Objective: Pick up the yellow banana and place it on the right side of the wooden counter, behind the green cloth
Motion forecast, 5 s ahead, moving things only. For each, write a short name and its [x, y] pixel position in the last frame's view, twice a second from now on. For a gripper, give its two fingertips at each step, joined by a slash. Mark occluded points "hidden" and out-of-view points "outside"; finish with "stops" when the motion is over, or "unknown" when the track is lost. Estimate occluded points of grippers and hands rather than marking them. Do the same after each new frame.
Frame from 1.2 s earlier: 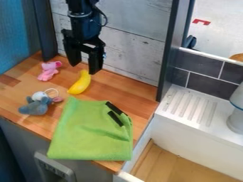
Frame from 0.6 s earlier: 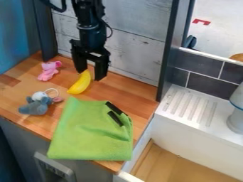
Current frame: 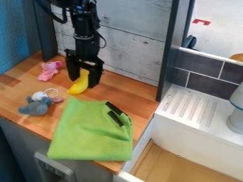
yellow banana: [82, 84] [81, 83] [79, 78] [76, 73] [98, 61] [112, 66] [120, 74] [126, 83] [127, 91] stops
black robot gripper: [74, 80]/[92, 87] [71, 74]/[89, 82] [71, 73]/[86, 80] [71, 71]/[84, 78] [93, 63]/[105, 68] [106, 69]/[120, 70] [115, 79]/[127, 76] [122, 89]/[134, 84] [124, 98]/[138, 92] [116, 89]/[135, 80] [78, 75]/[103, 71]

